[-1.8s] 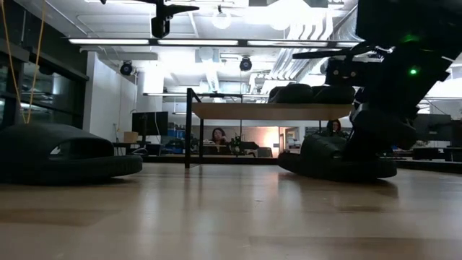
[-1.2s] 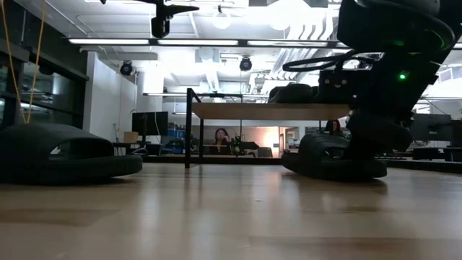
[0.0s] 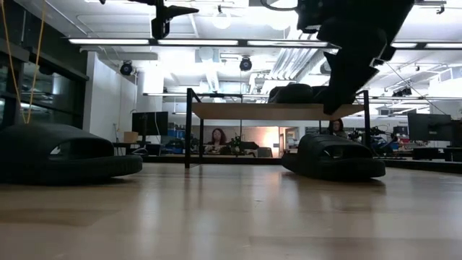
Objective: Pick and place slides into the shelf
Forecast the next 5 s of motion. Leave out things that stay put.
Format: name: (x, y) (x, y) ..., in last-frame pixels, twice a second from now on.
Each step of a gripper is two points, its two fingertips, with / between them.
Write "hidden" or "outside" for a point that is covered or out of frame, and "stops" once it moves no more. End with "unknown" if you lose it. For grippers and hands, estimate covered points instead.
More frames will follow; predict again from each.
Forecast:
black slide sandal: (333, 158) (333, 158) (333, 158) (332, 158) (326, 158) (319, 158) (314, 158) (308, 158) (307, 158) (305, 158) (303, 158)
robot's left gripper: (198, 10)/outside (198, 5)/outside outside outside (194, 3)/outside (194, 3)/outside (195, 3)/outside (195, 4)/outside (194, 6)/outside (190, 15)/outside (188, 18)/outside
robot's right gripper: (328, 113)/(328, 113) (327, 114)/(331, 110) (349, 139)/(355, 131) (352, 152)/(358, 142) (335, 155)/(343, 146) (332, 151)/(336, 148) (331, 152)/(331, 152) (319, 131)/(319, 131) (312, 132)/(315, 130) (308, 146)/(316, 135) (299, 148)/(308, 136)

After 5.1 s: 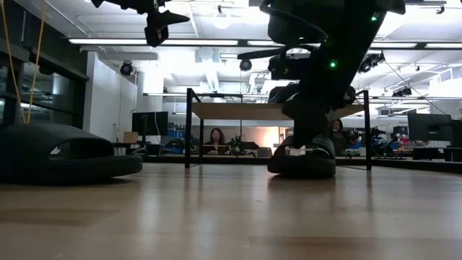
black slide sandal: (302, 157) (303, 157) (303, 157) (303, 157) (300, 155) (271, 126) (265, 88) (264, 50) (262, 32) (256, 38) (251, 46)
robot's left gripper: (188, 18)/outside (188, 18)/outside (187, 22)/(186, 4) (187, 23)/(186, 4) (186, 25)/(186, 8) (186, 26)/(186, 8) (190, 20)/(190, 1) (194, 11)/outside (194, 10)/outside outside (185, 3)/outside
robot's right gripper: (297, 147)/(305, 134) (298, 156)/(307, 142) (302, 158)/(308, 149) (304, 161)/(306, 159) (296, 145)/(296, 145) (274, 105)/(274, 105) (268, 57)/(268, 57) (276, 23)/(276, 23) (277, 4)/(277, 4) (261, 15)/(261, 15) (256, 28)/(256, 28)

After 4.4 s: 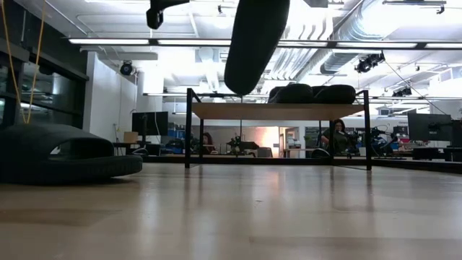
black slide sandal: (257, 36) (250, 45) (254, 49) (253, 63) (250, 72) (248, 76) (250, 79) (250, 79) (248, 78) (238, 84) (230, 89)
robot's left gripper: outside (186, 3)/outside (185, 3)/outside (185, 6)/outside (186, 9)/outside stops
robot's right gripper: (265, 13)/(265, 13) (256, 26)/(256, 26) (259, 32)/(259, 32) (260, 45)/(260, 45) (249, 59)/(249, 59) (248, 64)/(248, 64) (251, 65)/(251, 65) (255, 67)/(255, 67) (246, 63)/(246, 63) (235, 76)/(235, 76) (227, 78)/(227, 78)

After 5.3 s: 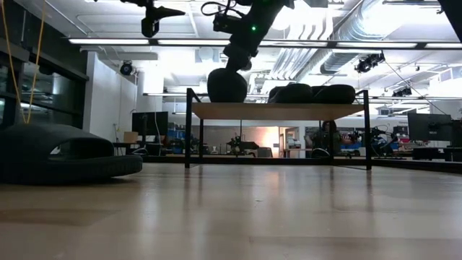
black slide sandal: (227, 87) (221, 84) (214, 88) (215, 89) (218, 92) (217, 94) (217, 94) (220, 94) (223, 94) (229, 90) (243, 87)
robot's right gripper: (224, 76)/(224, 76) (219, 72)/(219, 72) (213, 75)/(214, 74) (211, 75)/(215, 71) (210, 76)/(214, 74) (212, 78)/(217, 76) (217, 84)/(220, 82) (220, 89)/(224, 85) (226, 89)/(226, 89) (235, 82)/(235, 82) (256, 79)/(256, 79)

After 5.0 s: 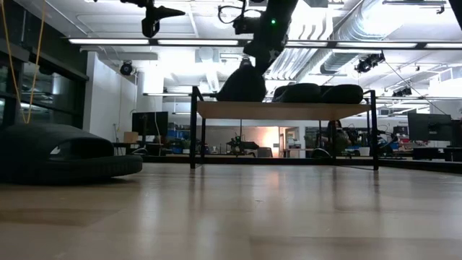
black slide sandal: (243, 87) (251, 84) (259, 83) (254, 88) (252, 90) (250, 92) (250, 92) (252, 93) (258, 93) (261, 93) (263, 93)
robot's right gripper: (256, 79)/(256, 79) (266, 77)/(266, 77) (275, 75)/(275, 75) (262, 80)/(266, 79) (256, 82)/(262, 82) (241, 51)/(245, 55) (225, 63)/(229, 69) (219, 78)/(223, 82) (232, 89)/(237, 90) (232, 67)/(237, 68) (220, 50)/(226, 56)

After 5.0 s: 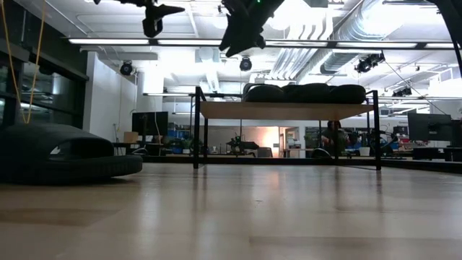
robot's left gripper: (184, 9)/outside (149, 18)/outside (121, 26)/(121, 4) (121, 73)/(125, 53) (85, 99)/(93, 79) (76, 108)/(86, 87) (88, 99)/(96, 76) (75, 119)/(85, 94) (46, 118)/(56, 90) (23, 133)/(34, 107) (57, 130)/(68, 106)
robot's right gripper: (220, 50)/(226, 56) (216, 44)/(223, 52) (210, 38)/(217, 46) (212, 38)/(218, 47) (214, 41)/(219, 49) (215, 42)/(220, 50) (214, 41)/(219, 49) (213, 38)/(218, 47) stops

